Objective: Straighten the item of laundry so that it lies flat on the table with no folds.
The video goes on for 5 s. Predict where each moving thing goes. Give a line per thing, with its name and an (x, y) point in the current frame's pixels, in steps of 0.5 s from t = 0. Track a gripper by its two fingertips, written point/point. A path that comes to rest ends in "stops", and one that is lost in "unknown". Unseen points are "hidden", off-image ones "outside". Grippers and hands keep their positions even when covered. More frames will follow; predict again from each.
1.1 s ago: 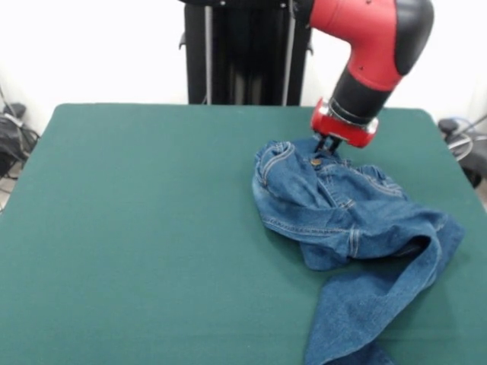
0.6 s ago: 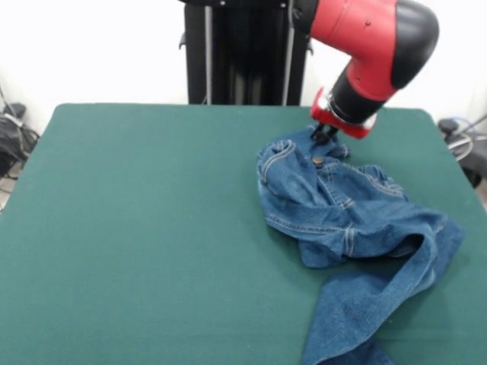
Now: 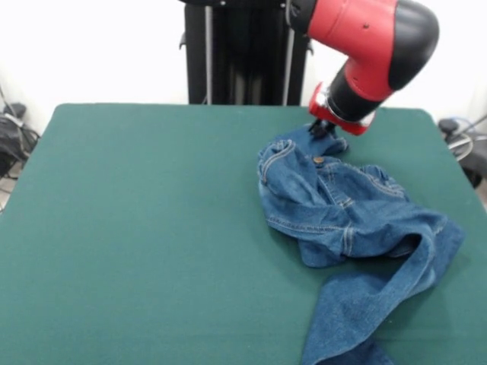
blue denim jeans: (354, 232) (353, 232) (347, 231) (335, 229) (330, 228) (328, 227) (327, 227) stops
gripper: (315, 135)/(315, 135) (305, 138)/(305, 138) (230, 133)/(230, 133) (166, 141)/(166, 141) (156, 142)/(156, 142) (156, 142)/(156, 142) (150, 134)/(150, 134) (145, 134)/(145, 134) (142, 133)/(142, 133) (137, 133)/(137, 133) (133, 138)/(133, 138)

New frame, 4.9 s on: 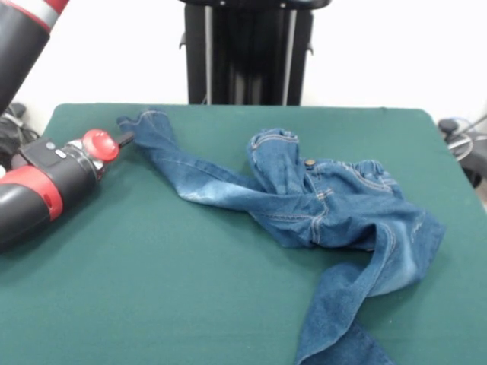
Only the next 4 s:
gripper: (133, 137)/(133, 137) (130, 143)/(130, 143) (125, 154)/(125, 154) (121, 161)/(121, 161) (121, 170)/(121, 170) (121, 176)/(121, 176) (121, 180)/(121, 180) (121, 183)/(121, 183) (121, 185)/(121, 185)

